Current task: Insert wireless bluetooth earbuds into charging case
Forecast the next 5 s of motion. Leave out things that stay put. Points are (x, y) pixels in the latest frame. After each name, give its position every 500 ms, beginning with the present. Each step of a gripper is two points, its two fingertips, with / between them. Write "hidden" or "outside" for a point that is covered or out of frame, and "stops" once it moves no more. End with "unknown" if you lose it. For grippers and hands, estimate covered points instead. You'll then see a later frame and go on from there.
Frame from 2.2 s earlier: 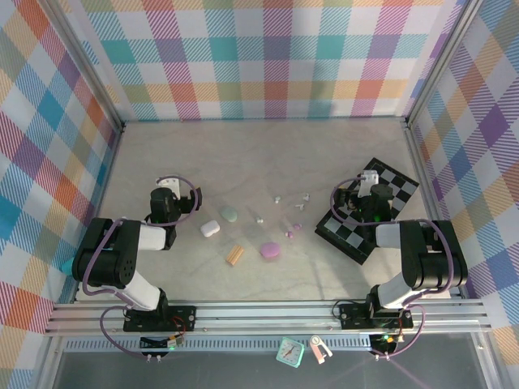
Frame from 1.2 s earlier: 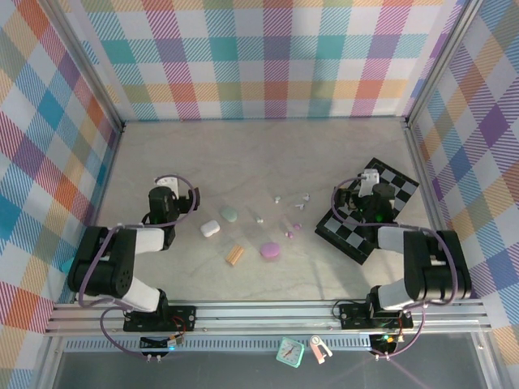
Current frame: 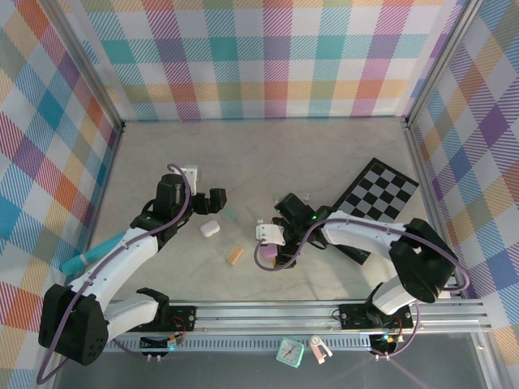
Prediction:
pink-purple charging case: (270, 250) (270, 250) (269, 250) (269, 231) (275, 209) (276, 214) (275, 216) stops
robot's left gripper: (195, 187)/(222, 192) (194, 188)/(221, 192) (195, 188)/(222, 193) (206, 190)/(230, 198) (252, 204)/(262, 229) (272, 213)/(274, 233) (276, 215)/(277, 228) (277, 217)/(277, 228) stops
robot's right gripper: (276, 258)/(274, 231) (275, 255)/(273, 240) (274, 252)/(272, 241) (275, 230)/(276, 220) (280, 212)/(281, 202) (282, 221)/(282, 210) (281, 223)/(280, 213) (281, 225)/(281, 211) (284, 221)/(285, 203) (286, 211)/(289, 191) (284, 210)/(287, 192)

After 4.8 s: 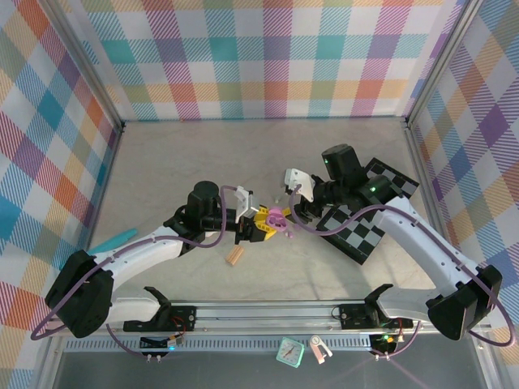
pink-purple charging case: (277, 220) (277, 217) (278, 215) (280, 210) (281, 206) (281, 205) (281, 205) (280, 207) (280, 207) (281, 206) (272, 199)
robot's left gripper: (277, 220)/(276, 230) (278, 218)/(278, 229) (278, 217)/(278, 227) (280, 207)/(281, 224) (280, 202)/(282, 220) (280, 203)/(282, 218) (280, 205)/(282, 218) (281, 206)/(282, 220) (281, 209)/(282, 220) (281, 209)/(282, 219) (272, 203)/(273, 212)
robot's right gripper: (285, 209)/(288, 189) (284, 207)/(285, 199) (285, 205)/(285, 203) (285, 200)/(286, 198) (287, 196)/(287, 194) (287, 195)/(288, 193) (287, 194)/(288, 193) (286, 196)/(287, 194) (287, 197)/(287, 195) (285, 202)/(288, 190) (292, 199)/(302, 173)

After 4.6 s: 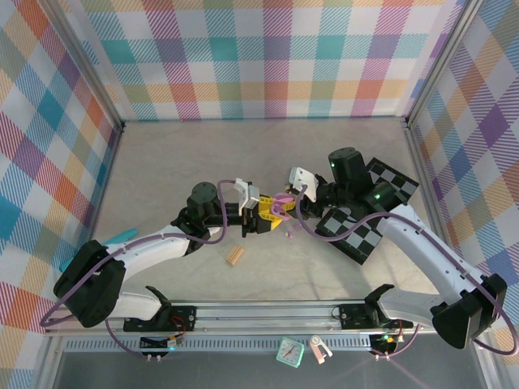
pink-purple charging case: (281, 206) (270, 198) (259, 191) (242, 182) (228, 172) (222, 168) (222, 168) (222, 168) (222, 168) (222, 168) (226, 171)
robot's left gripper: (281, 209)/(282, 219) (268, 200)/(270, 210) (257, 194)/(260, 204) (238, 183)/(243, 192) (222, 172)/(228, 179) stops
robot's right gripper: (285, 204)/(288, 189) (297, 193)/(309, 167) (304, 187)/(325, 179) (301, 213)/(316, 202) (297, 224)/(304, 211) (293, 223)/(299, 211) (295, 224)/(300, 213) (297, 226)/(302, 214) (299, 226)/(302, 217) stops

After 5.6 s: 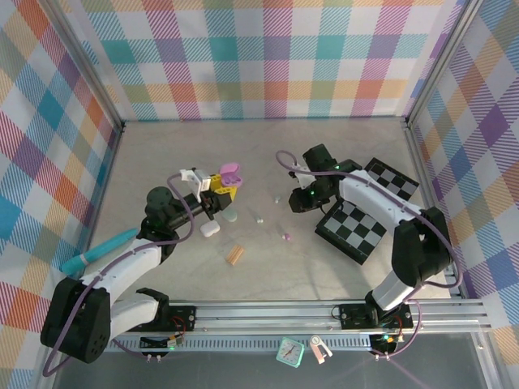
pink-purple charging case: (231, 175) (251, 187) (270, 193) (272, 191) (270, 189) (262, 184) (255, 180) (247, 177) (244, 176) (244, 176) (236, 172)
pink-purple earbud: hidden hidden (273, 195) (274, 194) (272, 192) (266, 188) (259, 183) (252, 180) (249, 178) (249, 178) (241, 174)
robot's left gripper: (230, 179)/(236, 186) (250, 190)/(254, 198) (269, 195)/(272, 204) (273, 194)/(275, 204) (274, 193)/(276, 203) (274, 192)/(277, 202) (254, 182)/(258, 191) (246, 179)/(250, 189) (243, 178)/(247, 187) stops
robot's right gripper: (294, 206)/(299, 205) (286, 199)/(290, 198) (278, 193)/(281, 192) (277, 192)/(281, 190) (277, 191)/(283, 189) (277, 191)/(287, 186) (296, 209)/(307, 204) (283, 235)/(296, 237) (275, 243)/(289, 247) (278, 230)/(292, 233) (280, 226)/(295, 228)

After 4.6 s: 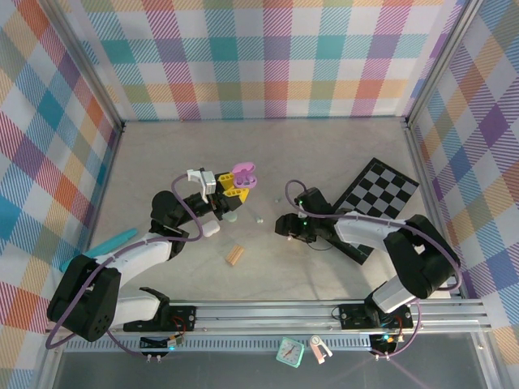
pink-purple charging case: (244, 176) (233, 171) (223, 165) (217, 162) (217, 162) (217, 162) (222, 165) (233, 172) (252, 182) (264, 188) (265, 186)
pink-purple earbud: (249, 178) (239, 173) (229, 168) (223, 165) (223, 165) (223, 165) (228, 168) (238, 175) (254, 184) hidden hidden
pink-purple earbud: (286, 237) hidden hidden hidden hidden hidden hidden hidden hidden (261, 189) (261, 188)
robot's left gripper: (243, 178)/(247, 187) (238, 176)/(243, 185) (217, 166)/(224, 172) (216, 167)/(223, 173) (216, 167)/(223, 173) (216, 167)/(223, 173) (217, 167)/(224, 174) (233, 176)/(239, 183) (252, 185)/(257, 193) (265, 190)/(269, 199) (265, 187)/(269, 196)
robot's right gripper: (278, 228)/(292, 231) (281, 227)/(296, 227) (280, 233)/(293, 227) (286, 233)/(294, 227) (286, 233)/(293, 228) (287, 233)/(291, 229) (288, 230)/(293, 228) (287, 214)/(292, 213) (274, 202)/(279, 201) (262, 183)/(266, 183) (260, 185)/(264, 184)

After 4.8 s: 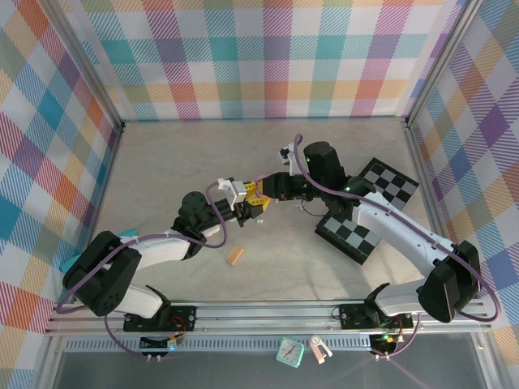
pink-purple charging case: (265, 187) (264, 185) (265, 185) (264, 182) (264, 184) (263, 186) (263, 185) (262, 179) (263, 176) (268, 167) (264, 170)
robot's left gripper: (265, 189)/(270, 198) (264, 186)/(269, 194) (264, 186)/(269, 195) (263, 185)/(268, 194) (263, 186)/(268, 195) (262, 185)/(266, 194) (261, 183)/(266, 192) (261, 176)/(266, 185) (257, 173)/(269, 192) (238, 188)/(257, 213) (229, 195)/(250, 217)
robot's right gripper: (260, 184)/(264, 184) (260, 185)/(264, 185) (259, 185)/(267, 184) (266, 181)/(279, 177) (258, 165)/(271, 163) (265, 172)/(278, 170) (271, 171)/(275, 180) (264, 170)/(265, 176) (266, 172)/(267, 176) (270, 157)/(274, 160) (266, 163)/(270, 166)

